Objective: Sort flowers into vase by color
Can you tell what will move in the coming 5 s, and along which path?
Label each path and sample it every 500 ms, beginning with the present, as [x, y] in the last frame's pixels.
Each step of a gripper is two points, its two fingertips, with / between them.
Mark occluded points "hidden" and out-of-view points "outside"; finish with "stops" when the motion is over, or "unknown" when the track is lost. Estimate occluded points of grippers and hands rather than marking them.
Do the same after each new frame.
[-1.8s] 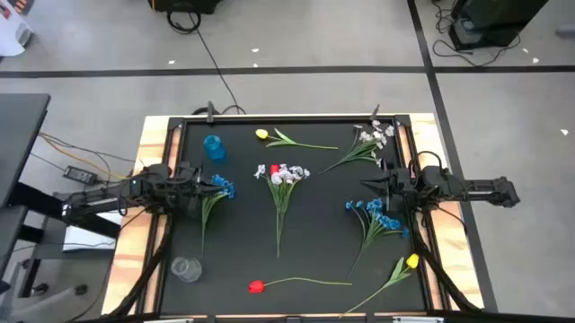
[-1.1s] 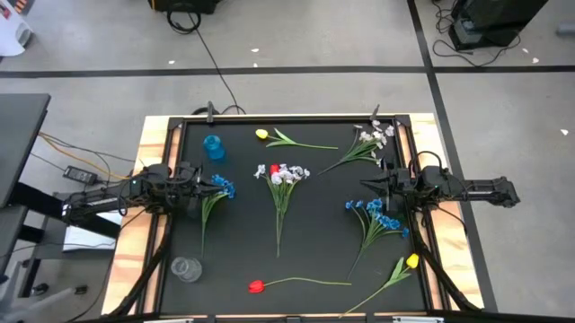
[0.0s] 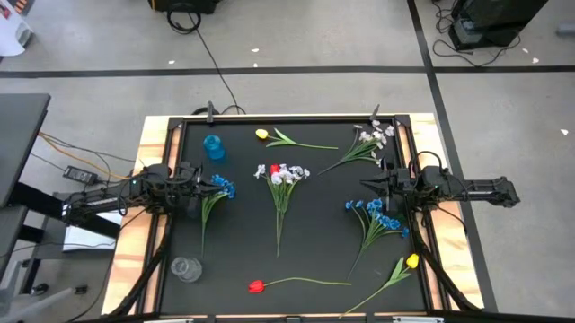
left gripper: [224, 188]/[224, 189] [223, 186]/[223, 188] [222, 182]/[222, 184] [221, 178]/[221, 181] [219, 175]/[219, 177] [219, 173]/[219, 176] [220, 172]/[220, 175] [221, 172]/[221, 174] [222, 169]/[222, 172] [222, 165]/[222, 167] [223, 163]/[223, 165]
right gripper: [360, 183]/[360, 181] [360, 183]/[360, 181] [361, 181]/[361, 179] [376, 167]/[377, 165] [392, 147]/[394, 145] [377, 144]/[380, 141] [358, 142]/[361, 136] [339, 139]/[342, 131] [335, 143]/[335, 133] [352, 155]/[346, 145] [356, 160]/[349, 153]

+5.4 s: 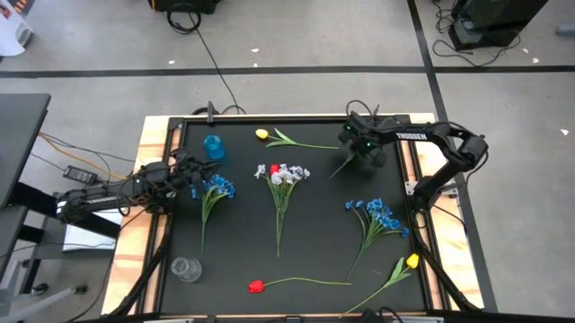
white flower bunch: [363, 145] [342, 121] [301, 108] [278, 114] [261, 119] [259, 122] [245, 113] [213, 96] [190, 94] [191, 100] [193, 106]
left gripper: [223, 161]/[223, 163] [223, 161]/[223, 163] [233, 158]/[234, 163] [254, 149]/[256, 157] [268, 138]/[269, 147] [272, 139]/[273, 145] [259, 131]/[259, 134] [228, 115]/[229, 118] [204, 113]/[206, 115] [203, 119]/[205, 120] [204, 124]/[206, 127]
right gripper: [353, 155]/[351, 153] [334, 140]/[333, 137] [301, 135]/[301, 133] [283, 144]/[283, 142] [270, 149]/[270, 147] [270, 153]/[270, 148] [273, 157]/[274, 149] [279, 160]/[281, 152] [279, 159]/[281, 151] [279, 159]/[281, 151] [283, 164]/[283, 155]

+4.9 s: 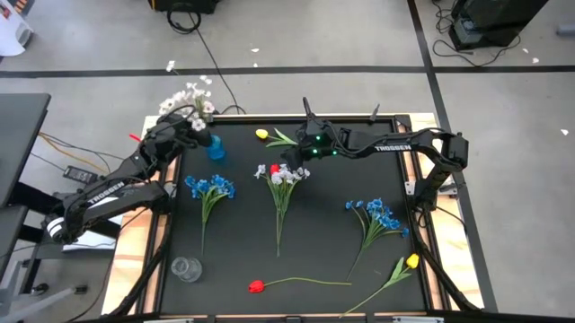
left gripper: [203, 123]/[205, 125] [204, 127]/[206, 134] [194, 128]/[199, 143] [188, 140]/[193, 156] [190, 158]/[190, 173] [204, 177]/[199, 192] [215, 193]/[205, 207] stops
right gripper: [279, 159]/[281, 151] [297, 180]/[290, 169] [316, 190]/[305, 182] [329, 208]/[316, 201] [322, 222]/[307, 216] [314, 229]/[299, 221] [316, 247]/[302, 237] [337, 272]/[323, 263] [342, 267]/[329, 257] [357, 277]/[345, 266] [377, 292]/[366, 282]

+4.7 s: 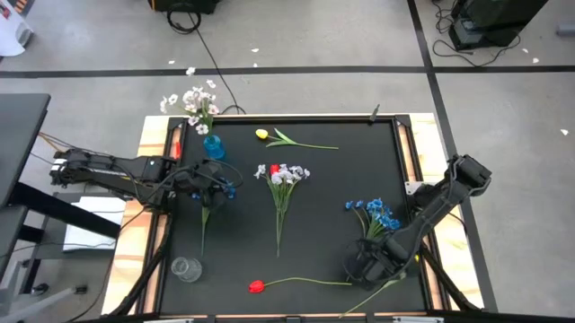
yellow tulip: [391, 280] [391, 280] [388, 280] [382, 271] [377, 262] [376, 260] [376, 260] [376, 260] [384, 264] [362, 270] [316, 237]
left gripper: [216, 196]/[203, 208] [216, 194]/[203, 206] [216, 192]/[203, 205] [216, 191]/[203, 204] [216, 190]/[203, 203] [216, 190]/[203, 203] [216, 191]/[203, 204] [217, 194]/[203, 205] [217, 193]/[203, 205] [219, 191]/[207, 202] [242, 192]/[235, 206]
right gripper: [370, 289]/[358, 279] [382, 293]/[371, 284] [379, 290]/[376, 286] [373, 278]/[371, 275] [368, 266]/[367, 263] [367, 264]/[366, 261] [367, 264]/[366, 261] [367, 264]/[367, 261] [372, 267]/[372, 263] [349, 267]/[351, 264] [305, 229]/[307, 226]

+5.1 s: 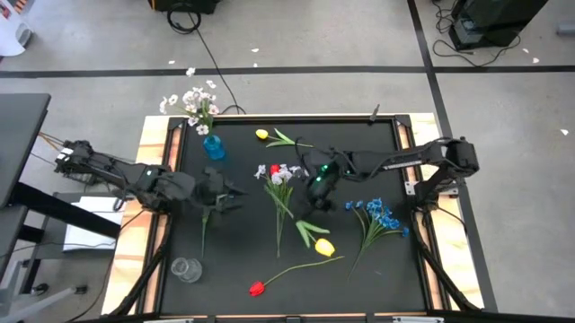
yellow tulip: [305, 229] [287, 227] [283, 225] [283, 227] [281, 227] [262, 193] [243, 158] [238, 136] [232, 106] [214, 118] [192, 115]
left gripper: [247, 193]/[242, 207] [249, 212]/[246, 227] [254, 210]/[253, 225] [268, 211]/[267, 222] [270, 216]/[270, 219] [253, 190]/[253, 193] [236, 164]/[237, 167] [228, 148]/[230, 151] [228, 120]/[230, 123] [213, 135]/[215, 137] [198, 129]/[201, 130]
right gripper: [296, 220]/[297, 217] [275, 218]/[277, 215] [271, 217]/[273, 214] [271, 221]/[273, 218] [274, 221]/[267, 213] [280, 193]/[276, 178] [286, 165]/[286, 144] [271, 174]/[280, 149] [262, 172]/[271, 180] [262, 155]/[269, 165] [266, 147]/[273, 157]

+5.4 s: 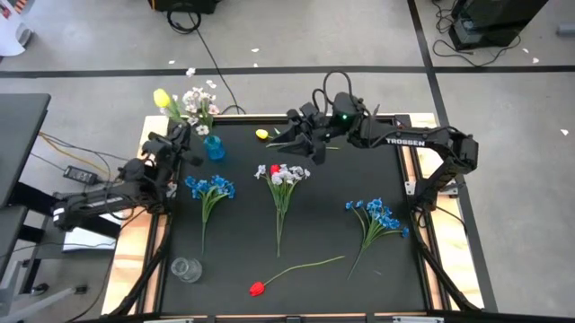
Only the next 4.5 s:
yellow tulip: [174, 113] [176, 111] [177, 109] [180, 107] [182, 106] [189, 110] [186, 116] stops
left gripper: [187, 124]/[190, 125] [187, 122]/[190, 122] [188, 119]/[190, 120] [188, 118]/[191, 119] [189, 118]/[192, 119] [197, 121]/[203, 125] [199, 123]/[210, 133] [196, 126]/[206, 139] [192, 130]/[199, 145] [190, 132]/[195, 149]
right gripper: [269, 141]/[276, 150] [272, 134]/[279, 142] [276, 127]/[282, 134] [279, 121]/[285, 128] [280, 122]/[283, 128] [288, 127]/[293, 123] [299, 135]/[303, 125] [300, 139]/[304, 129] [298, 143]/[301, 133] [298, 144]/[300, 138]

